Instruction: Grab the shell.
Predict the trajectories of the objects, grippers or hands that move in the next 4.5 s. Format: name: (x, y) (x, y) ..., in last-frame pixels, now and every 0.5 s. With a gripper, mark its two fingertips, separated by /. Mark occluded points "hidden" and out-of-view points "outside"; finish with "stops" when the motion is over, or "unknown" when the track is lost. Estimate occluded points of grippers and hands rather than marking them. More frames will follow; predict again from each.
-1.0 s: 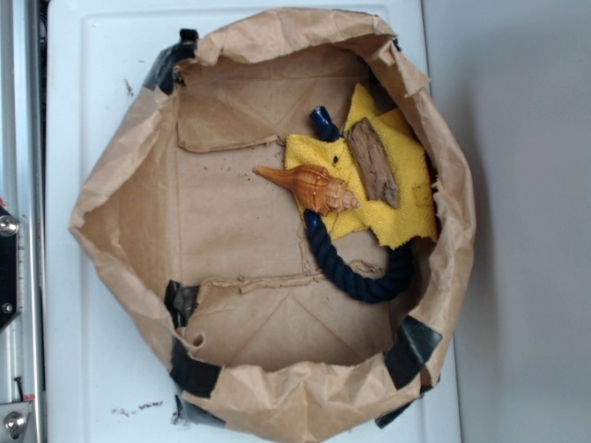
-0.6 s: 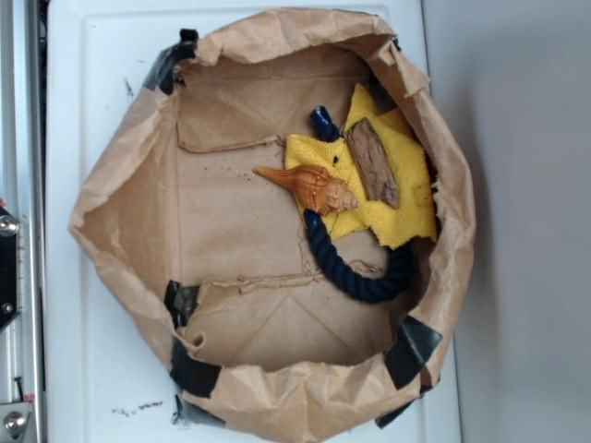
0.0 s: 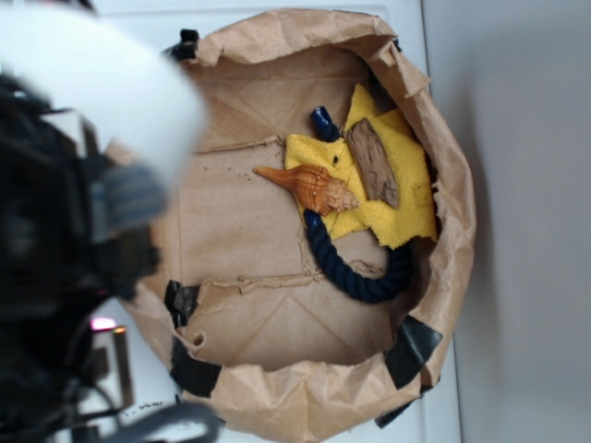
black robot gripper: (69, 125)/(106, 355) (200, 112)/(216, 318) (267, 117)/(276, 287) (288, 121)/(296, 278) (309, 125)/(316, 269) (330, 141)/(332, 245) (332, 157)/(326, 225) (320, 167)/(311, 216) (309, 168)/(302, 220) (222, 168)/(222, 226)

